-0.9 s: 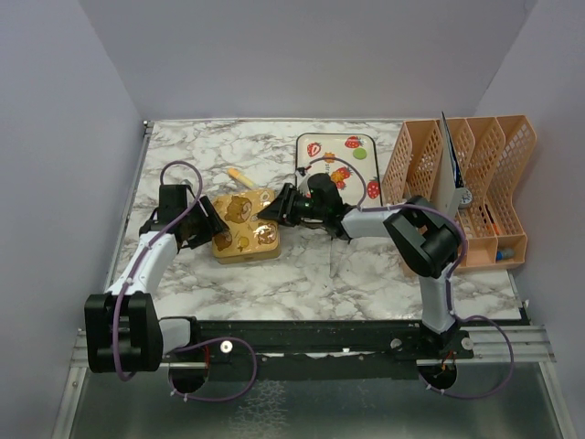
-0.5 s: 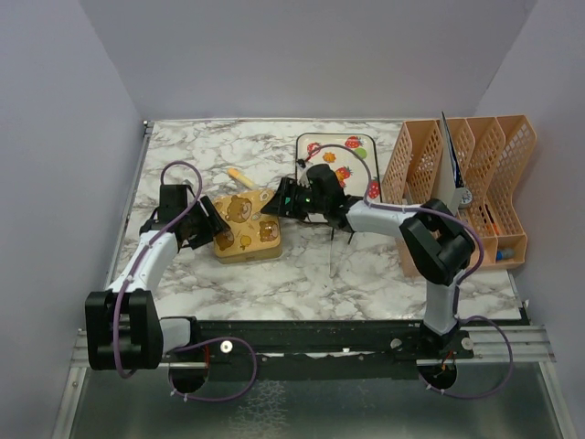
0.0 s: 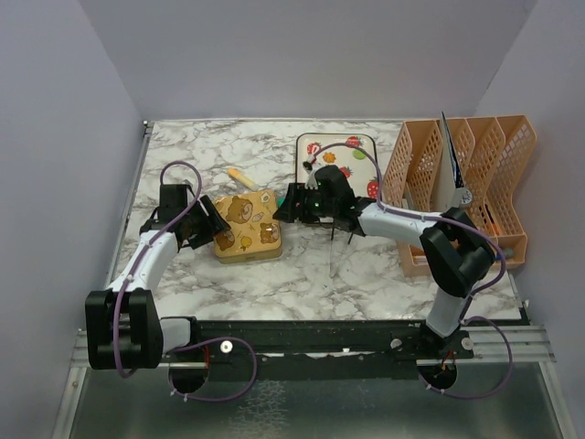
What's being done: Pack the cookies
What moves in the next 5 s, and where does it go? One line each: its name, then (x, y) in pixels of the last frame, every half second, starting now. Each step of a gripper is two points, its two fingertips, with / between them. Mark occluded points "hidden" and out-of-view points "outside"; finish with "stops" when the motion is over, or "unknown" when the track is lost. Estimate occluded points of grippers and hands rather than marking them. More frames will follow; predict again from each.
robot's left gripper: (214, 237)/(230, 226) (214, 238)/(230, 227) (215, 237)/(231, 226) (211, 217)/(227, 207) (212, 211)/(225, 202) stops
robot's right gripper: (274, 217)/(287, 217) (278, 234)/(286, 234) (281, 237)/(286, 237) (275, 211)/(284, 211) (269, 196)/(278, 196) (270, 197)/(275, 197) (279, 207)/(286, 207) (278, 240)/(286, 240) (272, 243)/(281, 242) (271, 251)/(277, 251) (273, 252)/(276, 252)

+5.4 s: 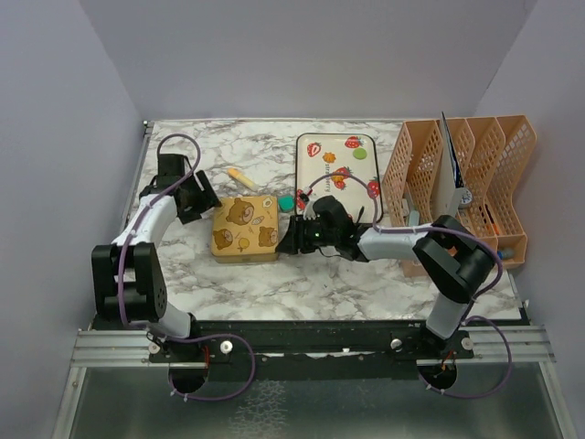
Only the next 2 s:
robot's left gripper: (201, 215)/(221, 204) (205, 204)/(236, 197) (160, 204)/(196, 194) (123, 226)/(157, 210) (126, 229)/(159, 212)
robot's right gripper: (277, 249)/(285, 247) (298, 213)/(325, 208) (369, 188)/(404, 189) (432, 195)/(469, 199) (442, 205)/(478, 211)

